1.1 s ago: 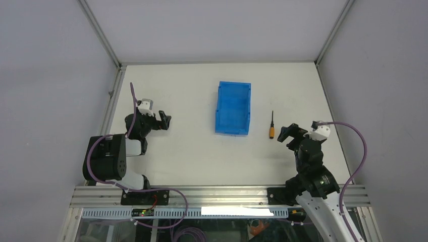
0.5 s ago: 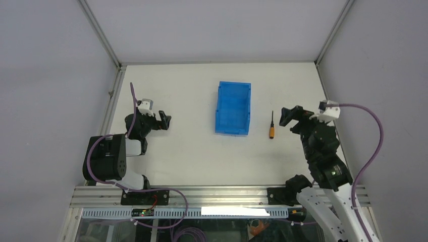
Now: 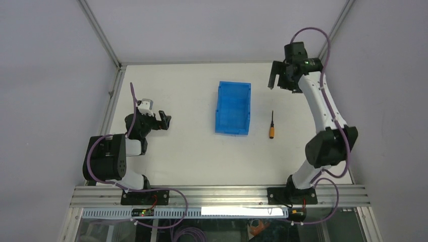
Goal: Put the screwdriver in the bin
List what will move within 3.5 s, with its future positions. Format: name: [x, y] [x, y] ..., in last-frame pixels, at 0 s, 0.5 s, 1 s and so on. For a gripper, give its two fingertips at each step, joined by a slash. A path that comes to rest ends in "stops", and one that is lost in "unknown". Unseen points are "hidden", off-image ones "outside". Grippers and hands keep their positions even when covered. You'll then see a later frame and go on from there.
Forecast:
orange-handled screwdriver: [272, 125] [272, 125] [275, 116] [268, 101] [232, 100] [232, 114] stops
robot's right gripper: [273, 87]/[292, 91] [269, 129]/[278, 131] [275, 127]/[276, 127] [271, 101]/[273, 101] [230, 104]/[233, 104] [231, 120]/[234, 120] [231, 116]/[237, 116] [244, 87]/[265, 87]

